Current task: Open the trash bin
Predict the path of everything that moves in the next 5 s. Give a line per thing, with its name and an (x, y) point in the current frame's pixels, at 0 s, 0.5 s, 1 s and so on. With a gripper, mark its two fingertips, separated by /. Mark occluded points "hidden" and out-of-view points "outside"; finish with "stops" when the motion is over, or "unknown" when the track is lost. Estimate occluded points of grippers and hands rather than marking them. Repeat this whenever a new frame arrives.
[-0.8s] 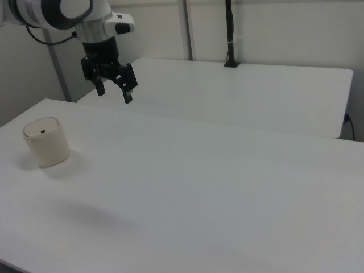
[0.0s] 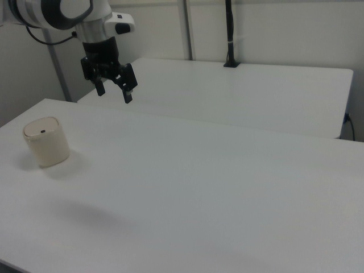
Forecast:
gripper: (128, 101)/(104, 95) (128, 101)/(104, 95) (124, 101)/(99, 95) (100, 96)/(79, 92) (62, 95)/(62, 95) (50, 106)/(50, 106) (43, 124)/(42, 123) (44, 128)/(43, 127) (44, 129)/(44, 129) (42, 130)/(42, 130) (43, 124)/(43, 124)

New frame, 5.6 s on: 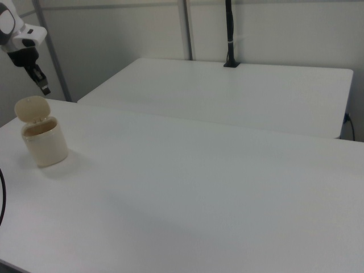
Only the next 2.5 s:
gripper: (48, 93)/(48, 93) (66, 81)/(65, 81) (91, 88)/(90, 88) (113, 96)/(106, 94) (135, 96)/(111, 91) (134, 98)/(110, 93)

